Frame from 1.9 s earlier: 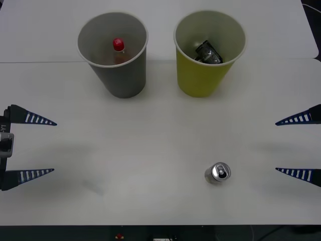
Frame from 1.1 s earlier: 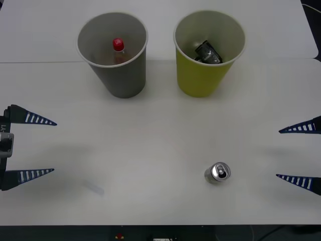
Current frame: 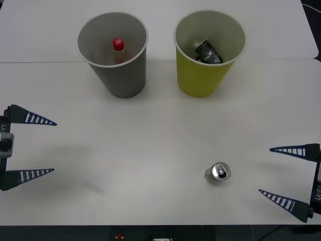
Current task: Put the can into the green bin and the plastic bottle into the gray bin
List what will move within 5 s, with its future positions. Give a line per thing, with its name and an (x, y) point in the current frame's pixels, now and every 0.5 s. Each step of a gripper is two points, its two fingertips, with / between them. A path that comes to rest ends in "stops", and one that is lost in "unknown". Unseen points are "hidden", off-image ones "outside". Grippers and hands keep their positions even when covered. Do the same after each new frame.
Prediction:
black Pepsi can: (217, 173) (217, 173) (217, 173) (217, 173) (217, 173) (217, 173) (218, 173) (220, 175) (230, 174) (243, 168) (254, 157)
robot's right gripper: (262, 190)/(272, 152) (260, 203)/(266, 164) (256, 206)/(262, 168) (246, 202)/(251, 166) (225, 194)/(232, 161) (210, 190)/(217, 158) (208, 185)/(213, 163) (210, 175)/(211, 173) (220, 174)/(220, 172) (233, 168)/(234, 166) (245, 158)/(246, 156)

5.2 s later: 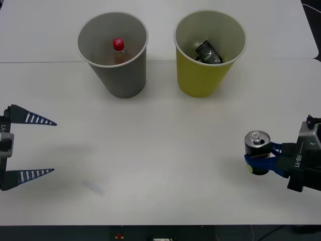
black Pepsi can: (258, 153) (261, 131) (267, 102) (269, 65) (264, 32) (249, 15) (237, 9) (225, 24) (208, 57) stops
robot's right gripper: (247, 150)/(248, 148) (250, 128)/(251, 126) (255, 101)/(257, 100) (257, 64)/(258, 63) (251, 31)/(253, 30) (239, 13)/(240, 12) (229, 7)/(231, 7) (219, 9)/(230, 3) (214, 14)/outside (233, 25)/(253, 7) (262, 64)/(276, 33)

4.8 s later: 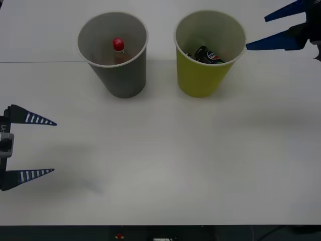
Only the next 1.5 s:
robot's right gripper: (251, 44)/(268, 19) (275, 92)/(284, 55) (296, 132)/(299, 89) (316, 166)/(317, 121)

